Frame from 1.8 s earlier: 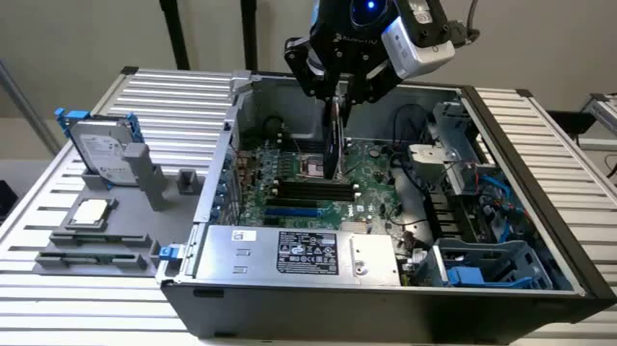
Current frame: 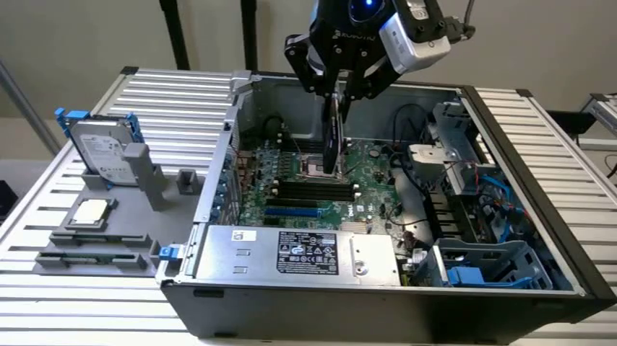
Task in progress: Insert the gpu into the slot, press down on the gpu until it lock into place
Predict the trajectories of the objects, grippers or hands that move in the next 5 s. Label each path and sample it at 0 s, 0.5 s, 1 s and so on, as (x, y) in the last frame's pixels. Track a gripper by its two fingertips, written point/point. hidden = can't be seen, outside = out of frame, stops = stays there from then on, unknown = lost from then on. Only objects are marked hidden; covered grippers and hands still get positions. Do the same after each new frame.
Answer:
gripper: (339, 114)/(326, 114) (338, 114)/(326, 114) (337, 114)/(325, 115) (336, 115)/(324, 117) (335, 117)/(323, 119) (334, 118)/(323, 120) (333, 119)/(322, 122) (332, 121)/(323, 125) (332, 122)/(323, 127) stops

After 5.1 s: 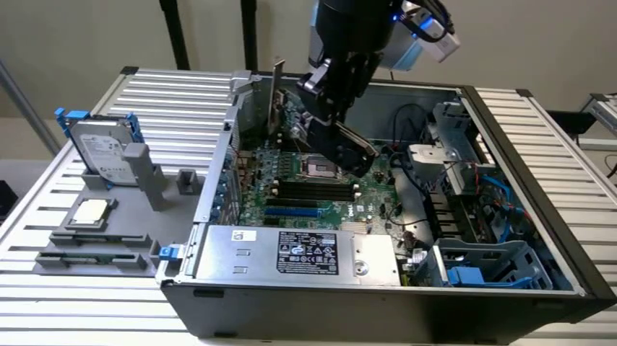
graphics card: (323, 133) (323, 133) (323, 134) (323, 134) (323, 136) (322, 137) (320, 140) (317, 144) (315, 147) (312, 150) (308, 156)
gripper: (333, 125)/(326, 131) (333, 126)/(327, 132) (334, 127)/(329, 133) (334, 128)/(331, 135) (334, 129)/(331, 136) (334, 128)/(332, 136) (334, 128)/(333, 136) (334, 129)/(334, 137) (329, 133)/(329, 141) (324, 138)/(323, 146) (319, 143)/(319, 152)

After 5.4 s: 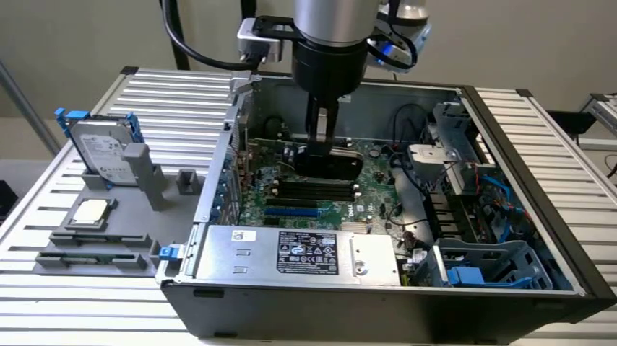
graphics card: (306, 161) (303, 166) (301, 172) (299, 176) (298, 179) (296, 183) (295, 186) (293, 189) stops
gripper: (318, 148)/(317, 157) (315, 155)/(315, 163) (314, 160)/(314, 169) (313, 165)/(312, 173) (311, 168)/(311, 177) (309, 172)/(309, 180) (308, 175)/(308, 184) (307, 178)/(306, 187) stops

